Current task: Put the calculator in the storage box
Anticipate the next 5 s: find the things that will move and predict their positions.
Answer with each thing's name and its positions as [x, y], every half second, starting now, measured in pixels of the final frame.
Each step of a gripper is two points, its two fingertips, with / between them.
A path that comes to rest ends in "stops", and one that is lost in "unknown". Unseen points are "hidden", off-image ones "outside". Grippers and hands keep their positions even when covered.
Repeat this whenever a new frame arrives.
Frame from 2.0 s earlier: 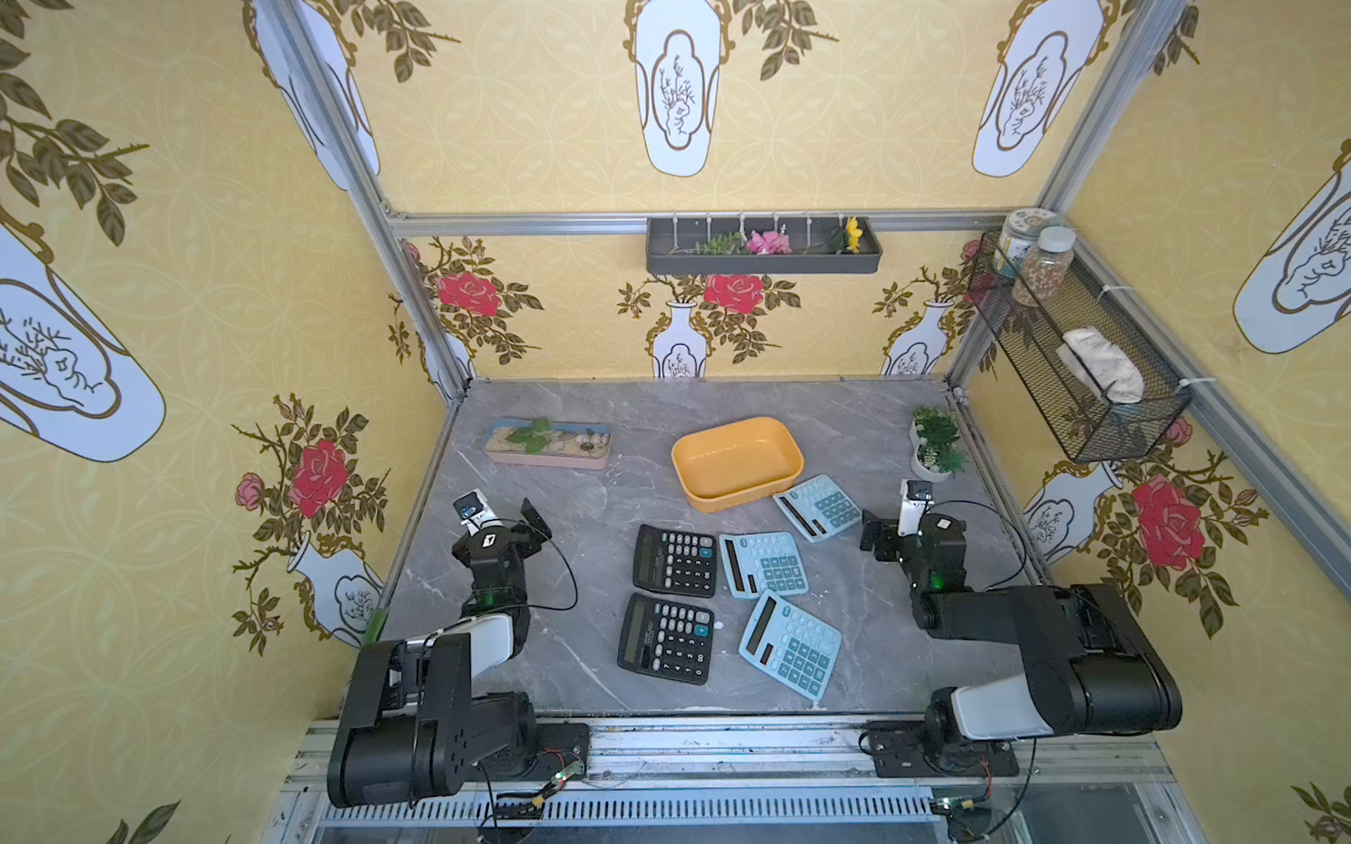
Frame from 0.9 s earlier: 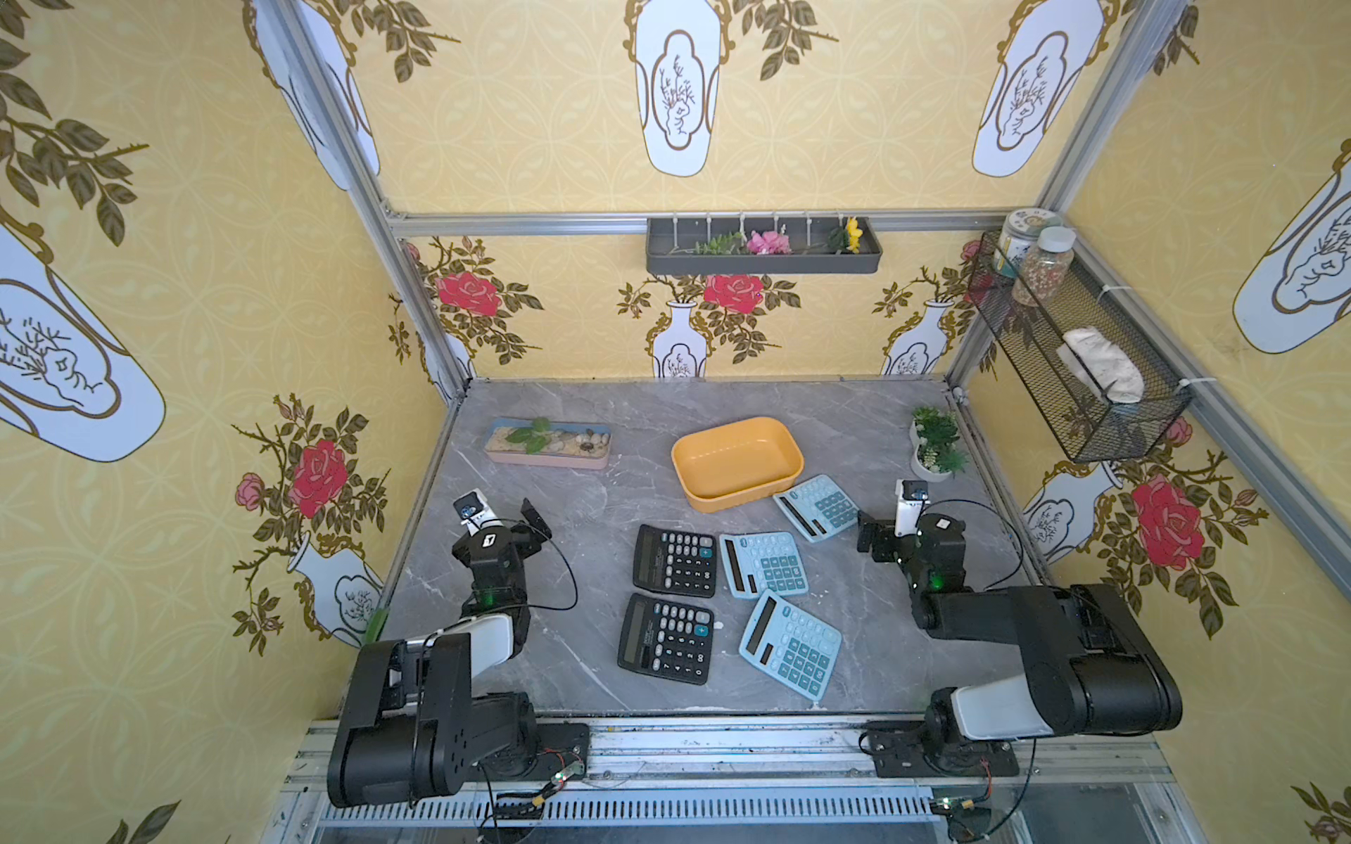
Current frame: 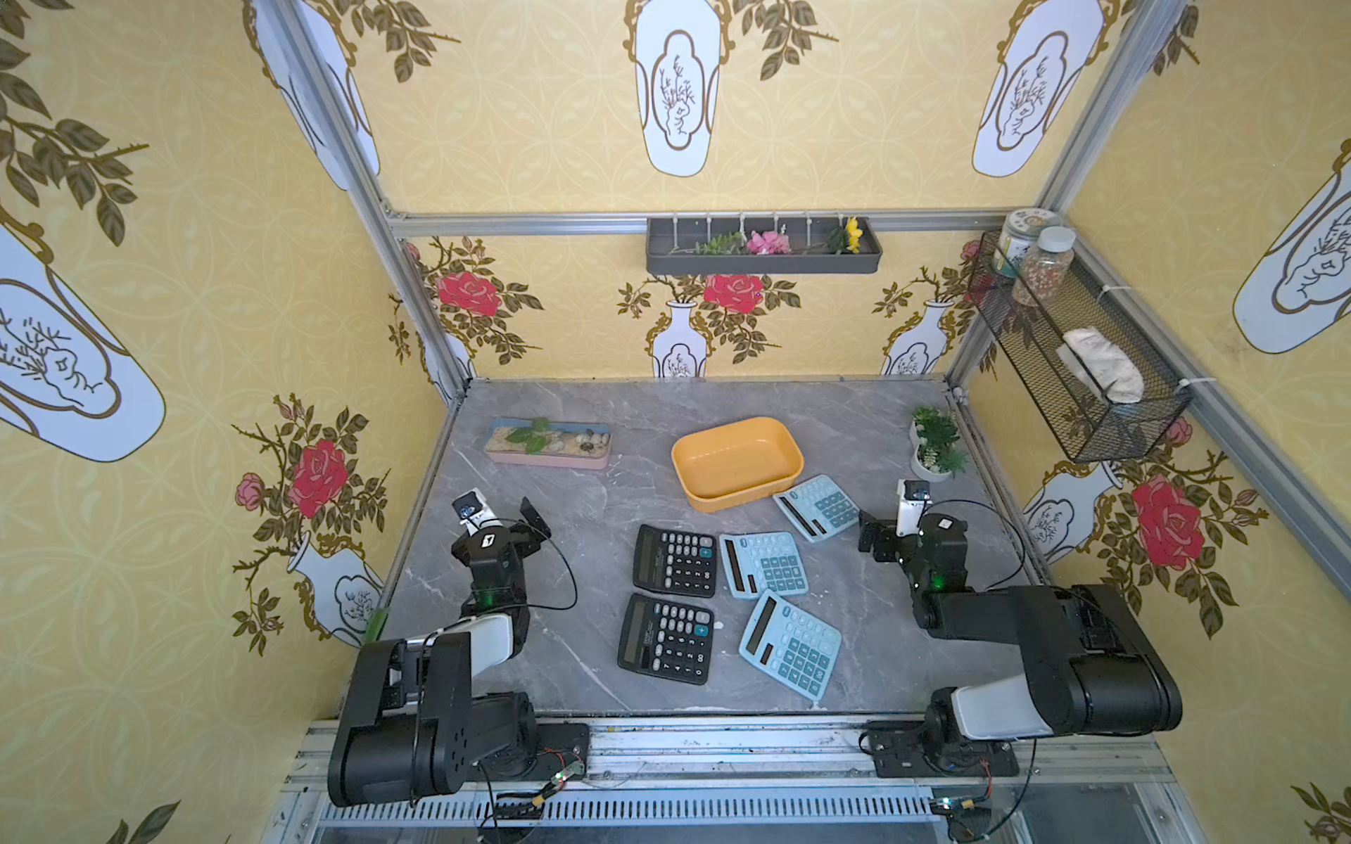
black calculator: [675, 561] [675, 561] [675, 561] [675, 561] [675, 561] [675, 561] [676, 561] [676, 549] [659, 497] [700, 451] [717, 466]
left gripper: [526, 500]/[471, 504] [530, 500]/[479, 500] [538, 414]/[507, 420] [597, 483]/[575, 495] [638, 530]/[625, 542] [642, 536]/[633, 550] [644, 542]/[638, 555] [646, 537]/[642, 547] [626, 486]/[624, 497] [673, 439]/[671, 450] [695, 449]/[690, 460]
right gripper: [861, 511]/[859, 544] [863, 500]/[861, 534] [847, 433]/[849, 464] [849, 487]/[857, 515] [849, 530]/[861, 555] [844, 539]/[860, 562] [845, 542]/[861, 565] [849, 541]/[864, 564] stops

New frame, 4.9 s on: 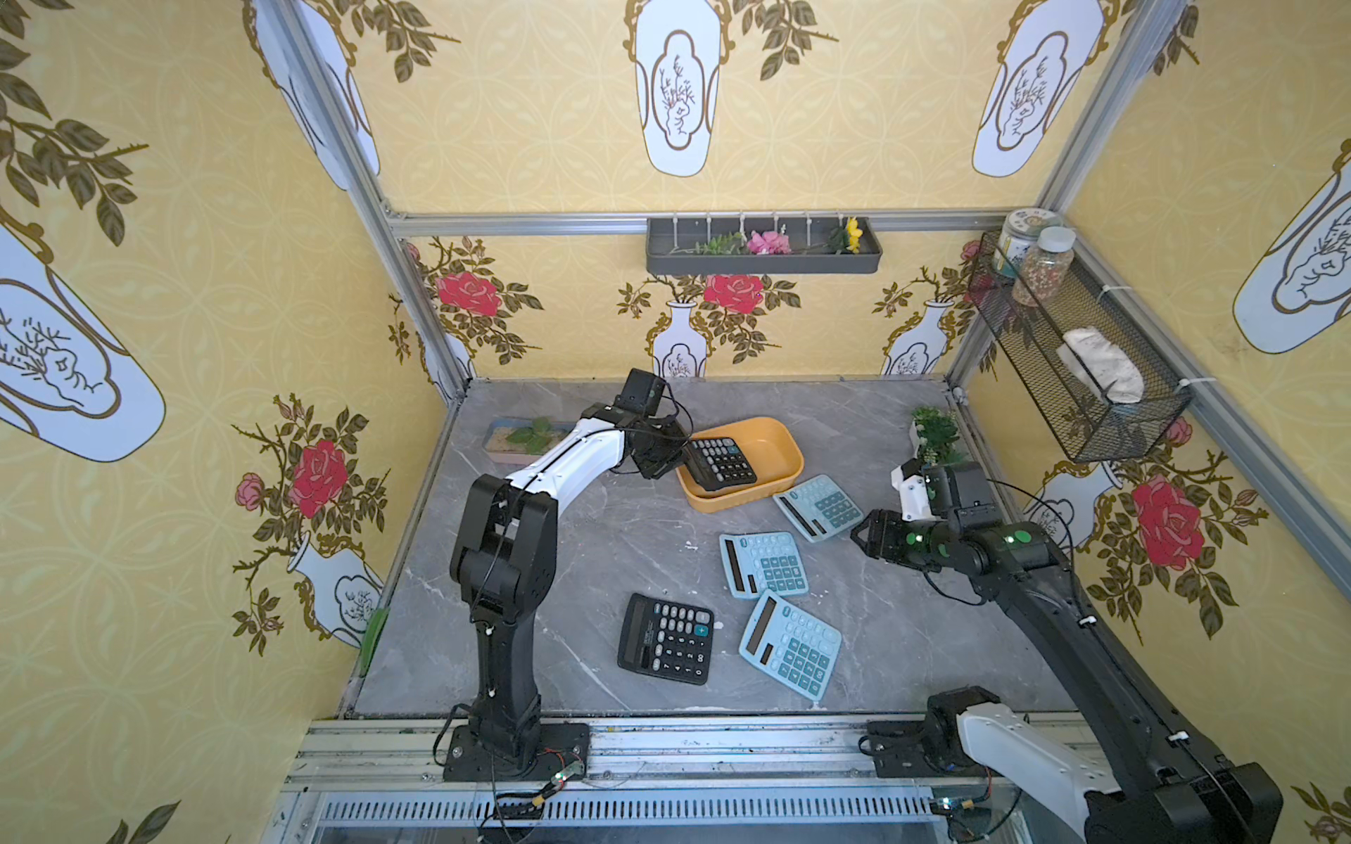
light blue calculator: [762, 563] [762, 563] [762, 563] [762, 563] [762, 563] [762, 563] [762, 563] [765, 563] [763, 557] [724, 525] [731, 437]
left gripper: [695, 447]/[690, 458] [691, 455]/[687, 466] [681, 446]/[677, 457] [678, 442]/[672, 453] [675, 437]/[667, 449] [716, 532]/[703, 546] [728, 546]/[718, 561] [734, 550]/[728, 564] [734, 550]/[729, 561] [695, 517]/[690, 525] [704, 430]/[700, 439]
right gripper: [851, 532]/[865, 555] [850, 537]/[865, 560] [848, 540]/[865, 561] [847, 540]/[865, 562] [847, 540]/[865, 563] [853, 551]/[872, 574] [853, 557]/[874, 578] [853, 559]/[874, 580] [853, 558]/[874, 579] [851, 553]/[872, 574] [849, 545]/[870, 566]

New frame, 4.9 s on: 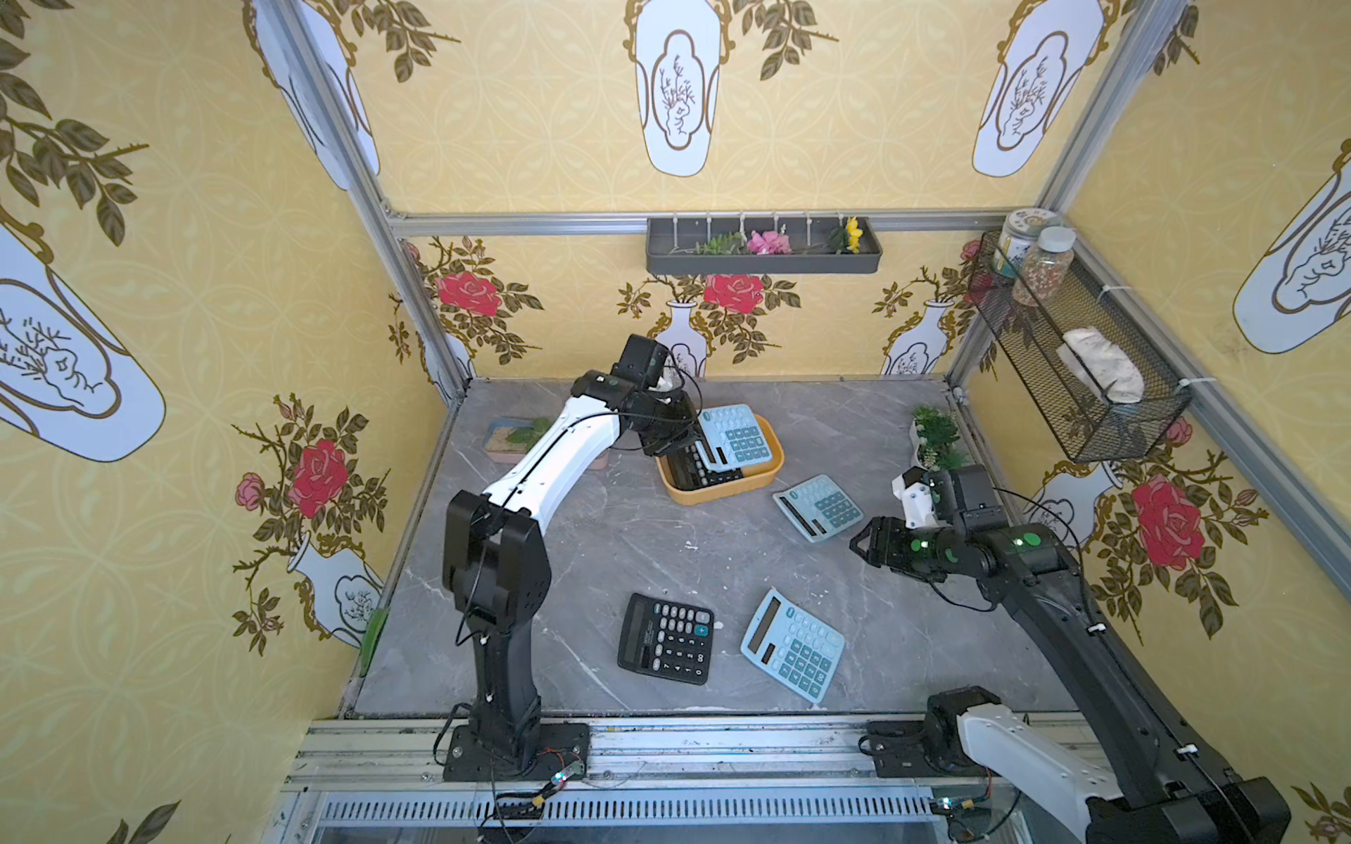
left gripper: [703, 430]/[699, 439] [710, 430]/[706, 439] [715, 435]/[710, 443] [716, 439]/[711, 447] [718, 443]/[711, 452] [722, 441]/[707, 454] [710, 429]/[691, 451] [721, 462]/[699, 485] [763, 514]/[742, 532] [788, 513]/[770, 532] [805, 514]/[793, 527]

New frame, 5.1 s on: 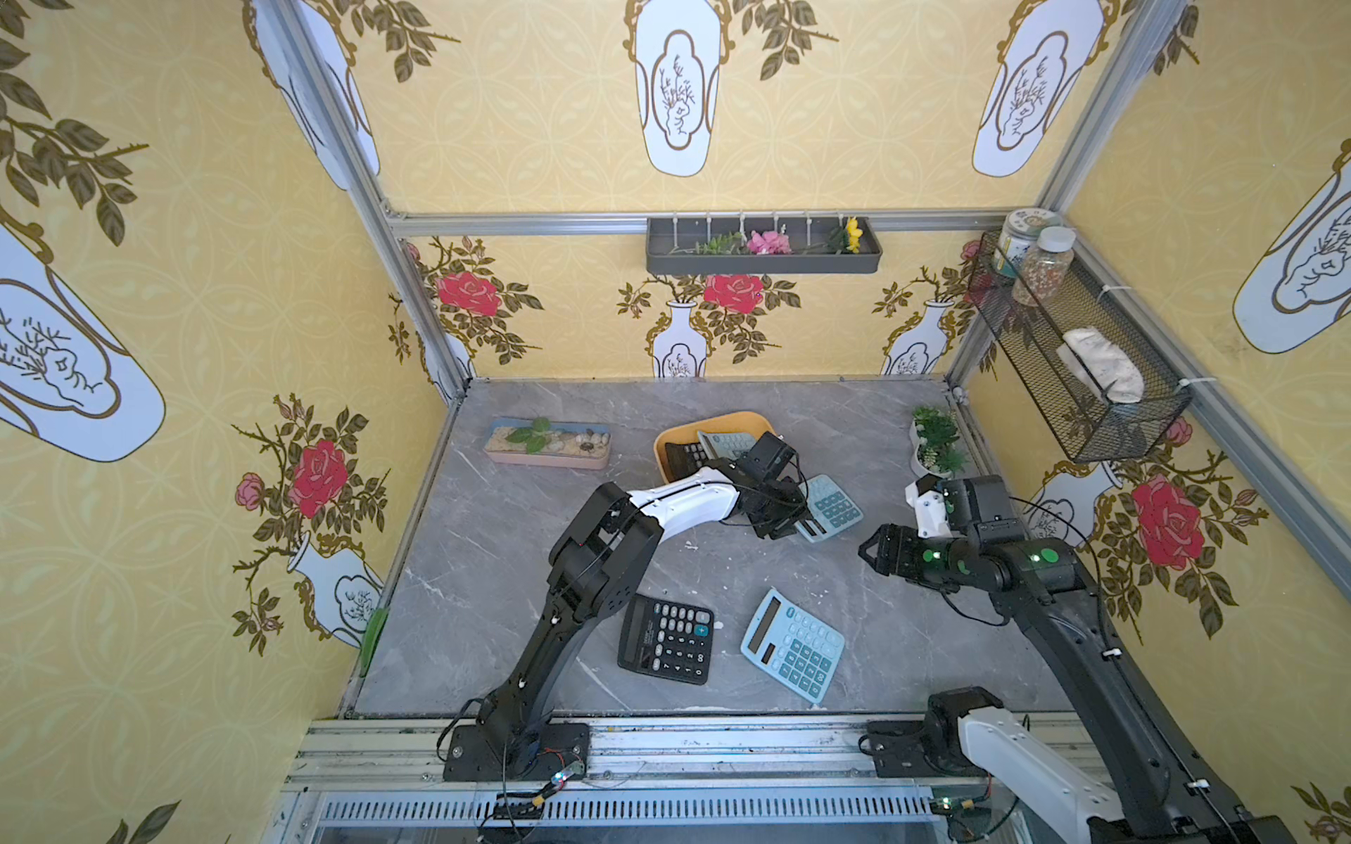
light blue calculator: [819, 509] [825, 504] [802, 495] [752, 438] [731, 444] stops
left gripper: [808, 515]/[798, 525] [811, 517]/[804, 525] [784, 510]/[778, 518] [740, 441]/[732, 449] [727, 438]/[719, 446] [728, 443]/[719, 451] stops

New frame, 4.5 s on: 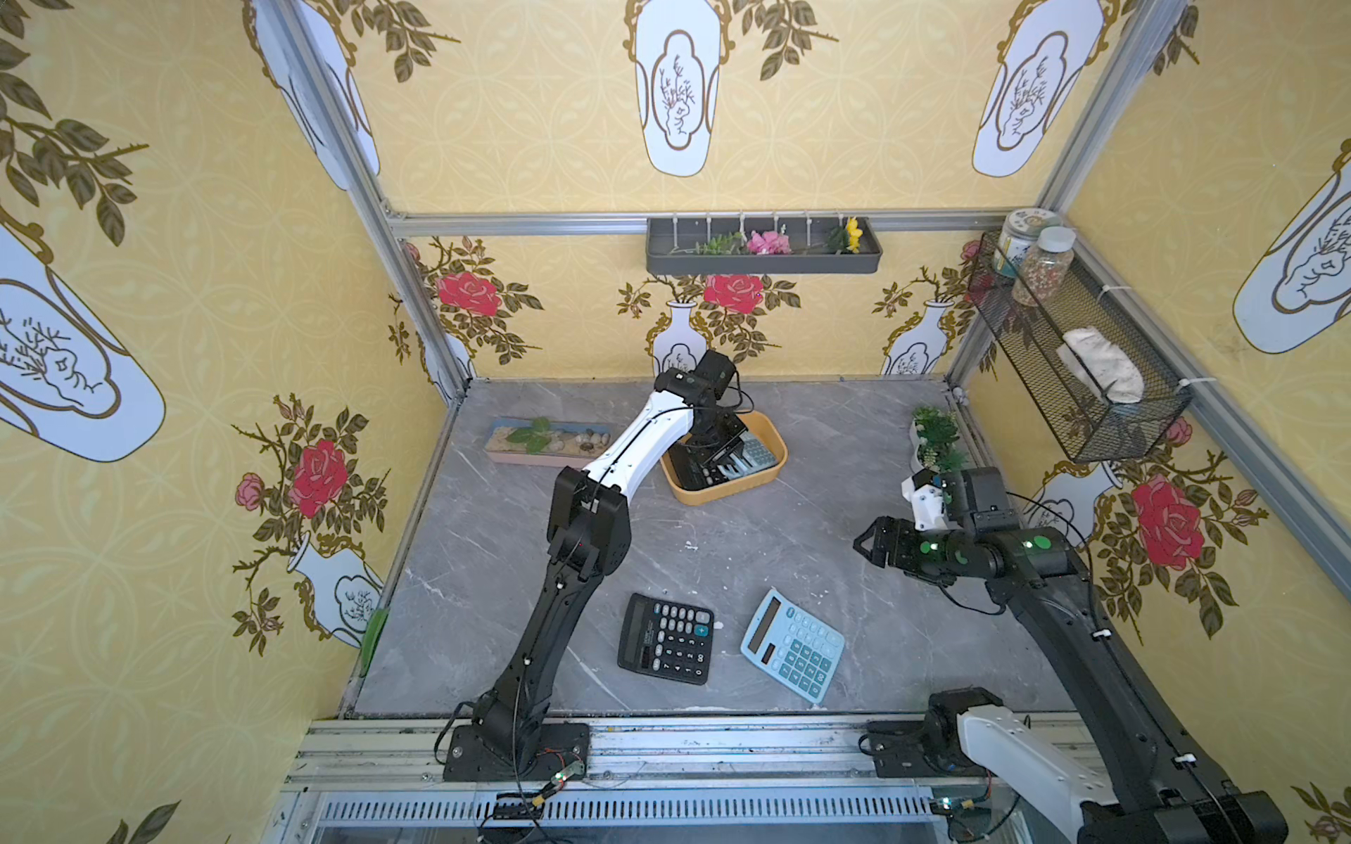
light blue calculator: [794, 646] [794, 646] [794, 646] [794, 646] [794, 646] [794, 646] [794, 646] [794, 645] [792, 643] [778, 628] [698, 529]
left gripper: [739, 445]/[726, 456] [738, 440]/[720, 456] [737, 436]/[715, 456] [733, 435]/[704, 458] [723, 458]/[690, 485] [744, 566]/[715, 574] [765, 599]/[736, 605] [770, 620]/[754, 625] [763, 618]/[754, 625] [748, 608]/[742, 617] [672, 524]/[667, 533]

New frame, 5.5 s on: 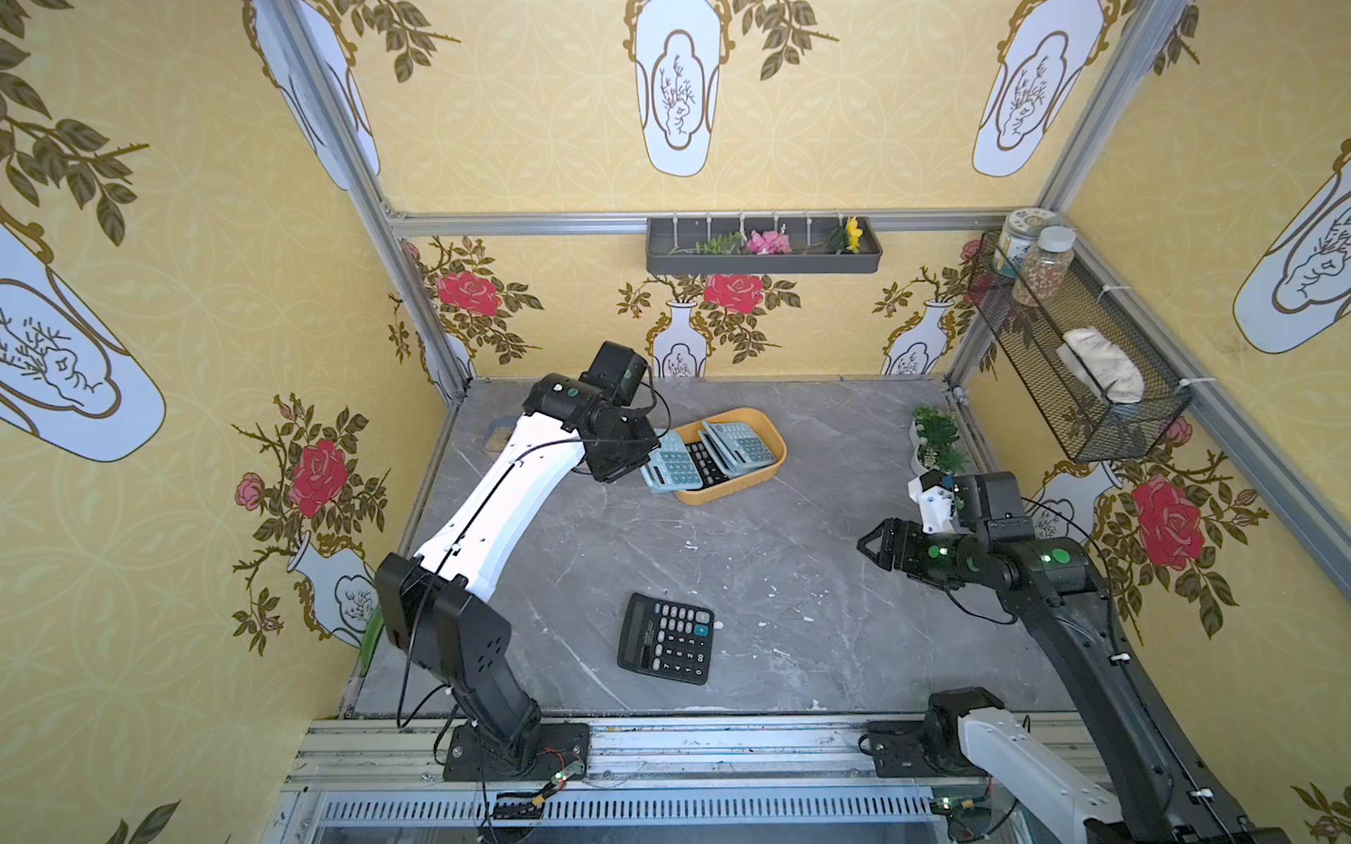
light blue calculator: [665, 462] [674, 459] [680, 458] stops
left gripper: [652, 449]/[644, 458] [663, 446]/[654, 455] [670, 445]/[661, 453] [672, 442]/[664, 450] [678, 437]/[669, 445] [683, 440]/[674, 449] [691, 438]/[670, 454] [687, 428]/[661, 449] [643, 533]/[613, 550] [640, 612]/[614, 633] [641, 619]/[625, 638]

